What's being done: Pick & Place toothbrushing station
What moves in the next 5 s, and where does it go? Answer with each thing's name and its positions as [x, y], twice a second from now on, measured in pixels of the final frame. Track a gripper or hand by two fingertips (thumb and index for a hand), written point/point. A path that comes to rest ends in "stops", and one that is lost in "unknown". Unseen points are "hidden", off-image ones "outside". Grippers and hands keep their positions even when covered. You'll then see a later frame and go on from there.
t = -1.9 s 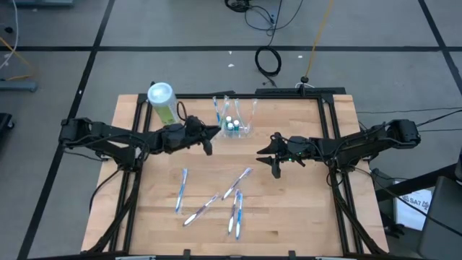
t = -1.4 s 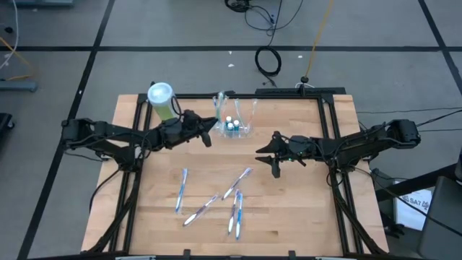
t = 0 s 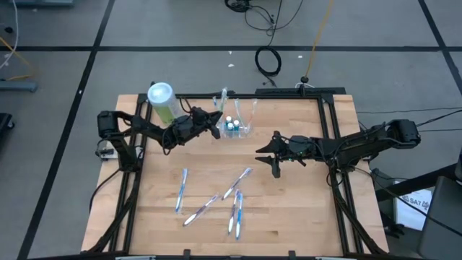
green and white toothbrush: [222, 107] [224, 111] [226, 116] stops
robot's left gripper: [222, 113]/[222, 114] [221, 115]/[223, 117] [221, 114]/[223, 116] [223, 114]/[225, 116] [227, 133]/[228, 136] [219, 161]/[219, 164] [213, 181]/[214, 184] [209, 197]/[210, 199] [205, 203]/[207, 205] [205, 204]/[206, 207] [205, 201]/[209, 209]

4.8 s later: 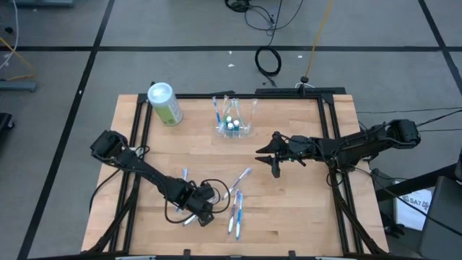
purple and white toothbrush: [201, 210] [201, 210] [201, 210] [201, 208] [205, 196] [212, 184] [226, 173] [233, 168] [243, 169] [247, 168] [248, 165]
human hand: outside outside outside outside outside outside outside outside [43, 119]/[47, 123] [32, 133]/[32, 138] outside
robot's left gripper: [205, 203]/[208, 209] [204, 202]/[208, 209] [204, 201]/[208, 208] [206, 203]/[206, 204] [210, 197]/[210, 197] [222, 179]/[222, 179] [232, 166]/[232, 166] [237, 162]/[237, 162] [249, 163]/[249, 163] [250, 160]/[250, 160] [253, 160]/[253, 160]

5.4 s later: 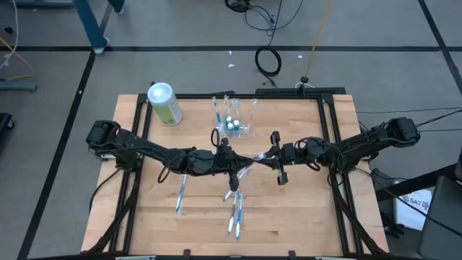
purple and white toothbrush: [249, 165] [250, 149] [250, 132] [250, 117] [253, 109] [249, 109] [249, 112] [250, 115] stops
robot's left gripper: [253, 160]/[253, 160] [244, 156]/[245, 161] [241, 157]/[242, 161] [240, 149]/[242, 153] [240, 141]/[242, 146] [240, 137]/[242, 141] stops
robot's right gripper: [254, 160]/[254, 159] [253, 154]/[253, 154] [248, 131]/[248, 130] [251, 109]/[252, 109] [255, 101]/[256, 100] [250, 102]/[250, 101] [249, 105]/[250, 104] [250, 108]/[250, 107] stops

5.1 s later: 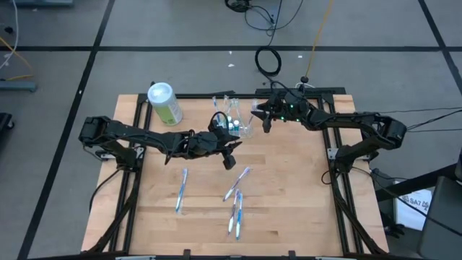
robot's left gripper: [240, 137]/[242, 142] [239, 138]/[241, 142] [239, 138]/[241, 142] [239, 138]/[241, 142] [239, 138]/[241, 142] [239, 139]/[241, 143] [233, 158]/[235, 162] [234, 178]/[236, 182] [235, 177]/[237, 181] [235, 174]/[239, 181] [237, 172]/[240, 178]
robot's right gripper: [251, 112]/[253, 107] [248, 114]/[249, 111] [248, 115]/[248, 115] [246, 116]/[248, 111] [248, 107]/[252, 100] [253, 115]/[255, 107] [251, 137]/[251, 128] [250, 147]/[251, 137] stops

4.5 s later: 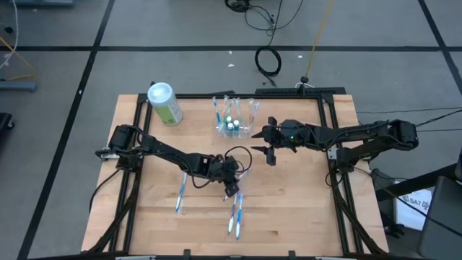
purple and white toothbrush: [237, 183] [237, 184] [237, 185] [236, 182] [232, 172] [229, 157] [226, 143] [224, 131] [221, 119] [221, 110] [222, 107]
robot's left gripper: [235, 174]/[239, 181] [237, 172]/[240, 178] [238, 176]/[240, 181] [239, 178]/[239, 178] [238, 172]/[238, 172] [231, 149]/[231, 149] [227, 139]/[227, 139] [218, 128]/[218, 128] [216, 116]/[216, 116] [219, 109]/[219, 109] [220, 105]/[220, 105]

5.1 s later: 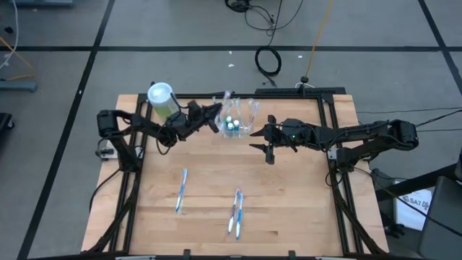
purple and white toothbrush: [222, 106] [226, 108] [226, 113] stops
robot's left gripper: [221, 105]/[221, 105] [226, 106]/[226, 106] [227, 111]/[227, 111] [227, 115]/[227, 115] [226, 118]/[226, 118] [221, 120]/[221, 120] [220, 121]/[220, 122] [214, 121]/[218, 124] [216, 145]/[219, 149] [218, 167]/[220, 171] [218, 165]/[220, 169]
robot's right gripper: [249, 144]/[250, 136] [249, 144]/[250, 136] [249, 144]/[250, 136] [250, 144]/[250, 136] [250, 144]/[250, 136] [249, 144]/[250, 136] [249, 144]/[250, 136] [250, 144]/[250, 136] [250, 144]/[251, 136] [251, 159]/[250, 151] [252, 190]/[250, 182]

